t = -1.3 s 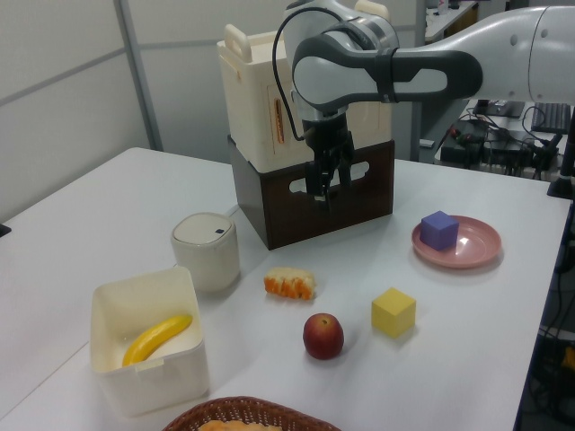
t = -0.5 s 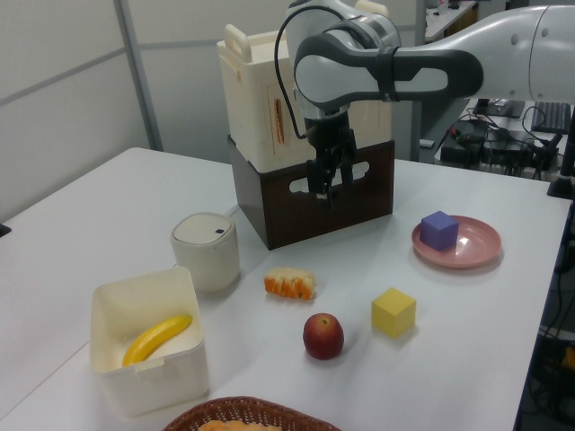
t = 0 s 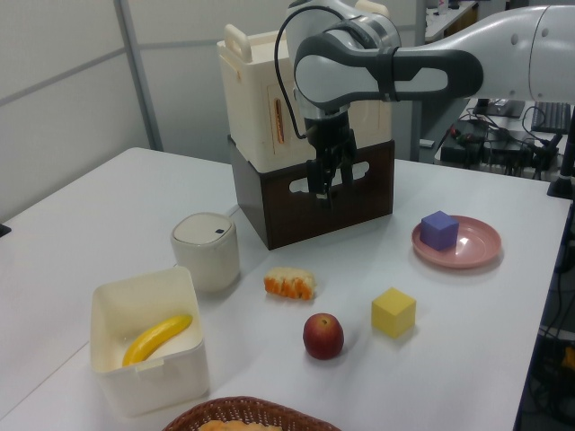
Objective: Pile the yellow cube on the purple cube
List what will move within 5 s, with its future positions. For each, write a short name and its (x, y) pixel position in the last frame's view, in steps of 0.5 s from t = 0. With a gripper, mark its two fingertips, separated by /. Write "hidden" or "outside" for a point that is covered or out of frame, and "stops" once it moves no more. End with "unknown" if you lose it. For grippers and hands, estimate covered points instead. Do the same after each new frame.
gripper: (348, 184)/(328, 207) (348, 184)/(329, 206) (348, 184)/(329, 206) (348, 183)/(329, 206) (347, 183)/(328, 206) (340, 179)/(320, 202) (346, 196)/(326, 218) (358, 217)/(339, 239) (376, 220)/(357, 242) (408, 229)/(389, 252) (411, 259)/(387, 284)

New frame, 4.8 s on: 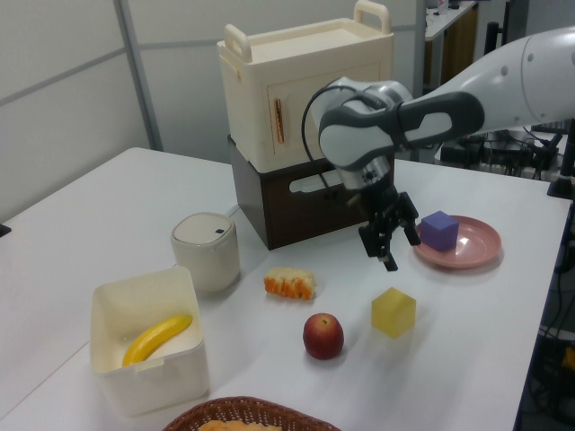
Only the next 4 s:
yellow cube: (394, 312) (393, 313) (391, 315) (385, 277) (418, 229) (432, 213) stops
gripper: (415, 245)/(394, 269) (404, 278)/(379, 304) (400, 299)/(379, 322) (393, 271)/(379, 287) (425, 212)/(416, 227) (437, 198)/(430, 213) (441, 192)/(433, 213) (434, 175)/(424, 199) (387, 171)/(373, 194)

